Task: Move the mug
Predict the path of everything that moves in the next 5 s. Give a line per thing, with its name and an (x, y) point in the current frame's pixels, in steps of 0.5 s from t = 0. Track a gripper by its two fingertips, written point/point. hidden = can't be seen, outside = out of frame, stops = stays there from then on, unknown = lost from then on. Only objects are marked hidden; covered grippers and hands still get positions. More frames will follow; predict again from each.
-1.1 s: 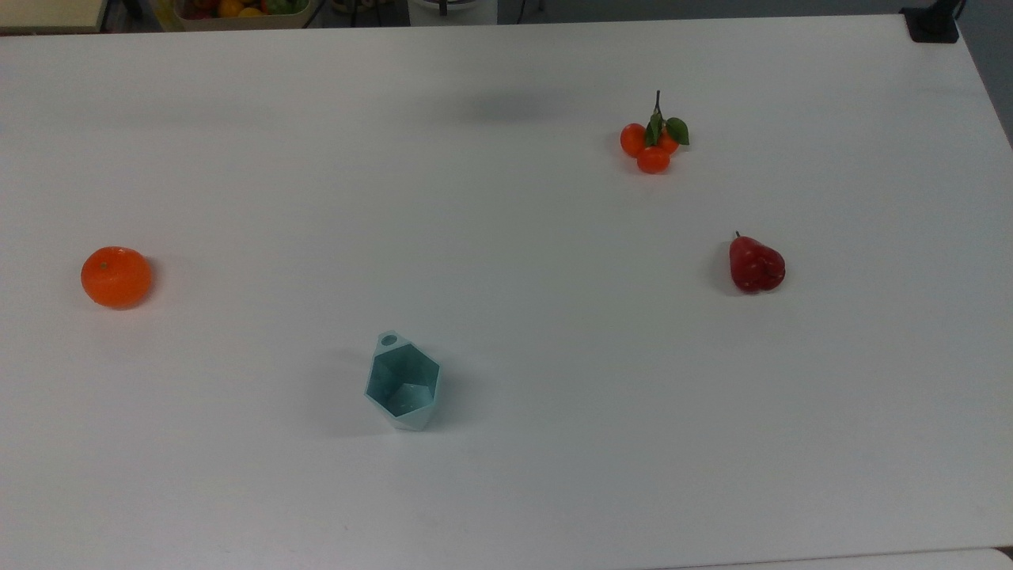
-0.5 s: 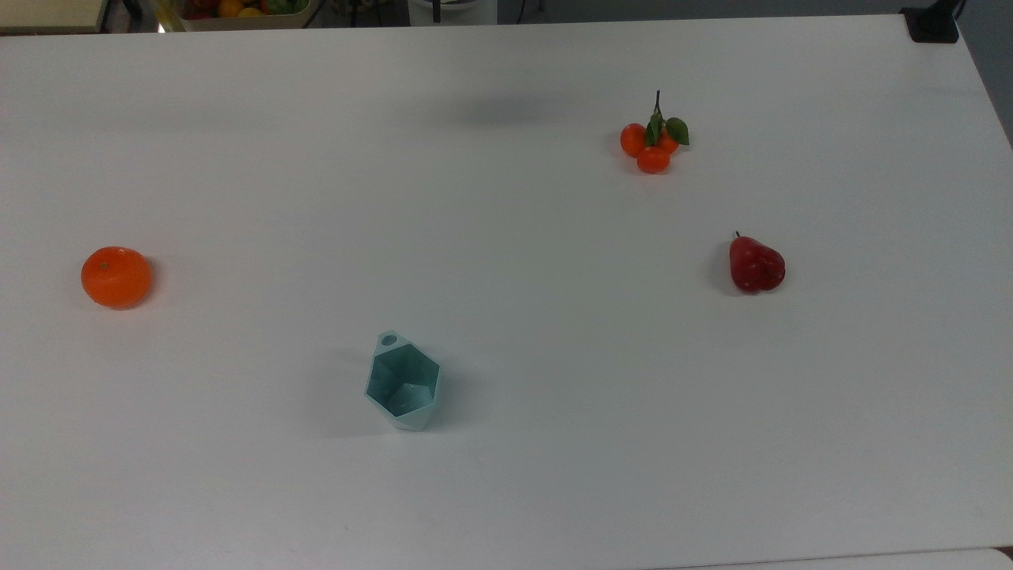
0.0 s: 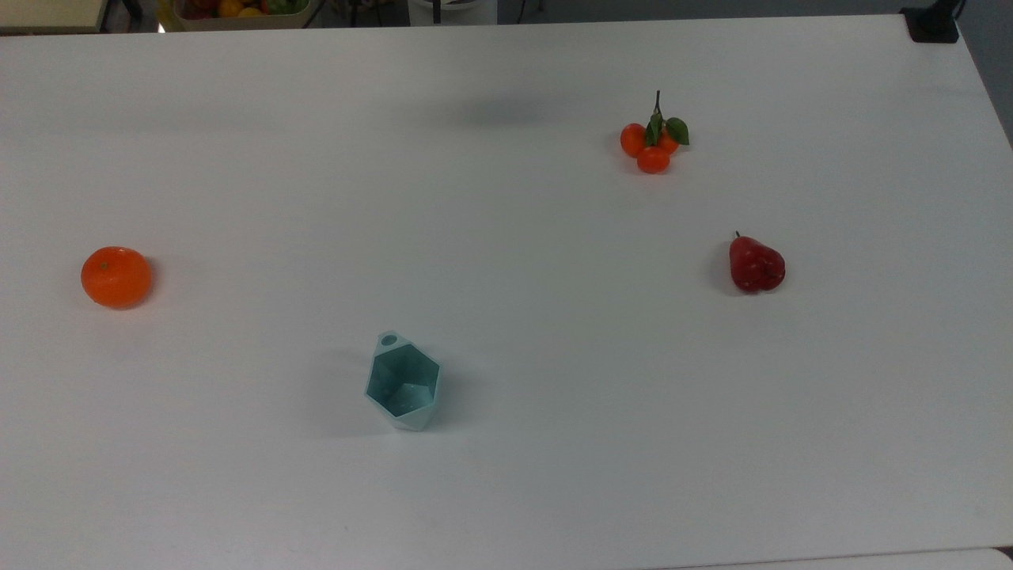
teal hexagonal mug: (404, 383) (404, 383) (404, 383) (404, 383) (404, 383) (404, 383) (405, 382) (408, 380) (407, 381) (395, 364) (390, 248)
gripper: (348, 14)/(432, 18) (342, 27)/(426, 26) (316, 82)/(402, 82) (307, 219)/(390, 219) (323, 299)/(401, 298) (353, 338)/(428, 334) (379, 345)/(435, 341) (393, 349)/(423, 347) (398, 349)/(417, 349) (390, 336)/(410, 337) (383, 220)/(403, 222)

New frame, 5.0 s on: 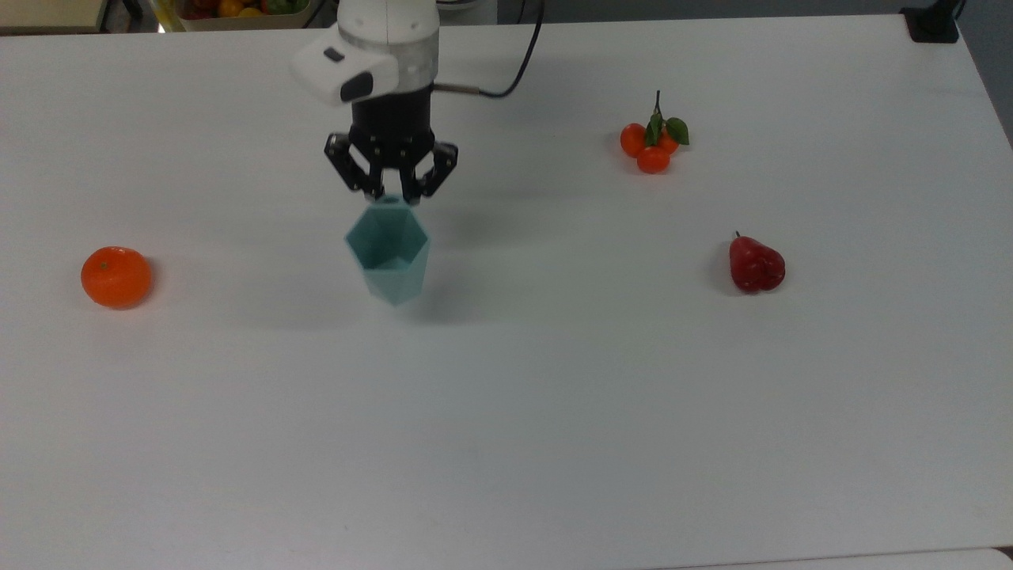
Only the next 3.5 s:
teal hexagonal mug: (389, 249) (409, 187) (431, 174) (440, 184) stops
gripper: (383, 221)/(403, 223) (406, 148)/(423, 149) (422, 141)/(439, 143) (432, 160)/(448, 161) (430, 151)/(457, 153) (411, 135)/(462, 139) (391, 90)/(466, 97) (374, 22)/(461, 30)

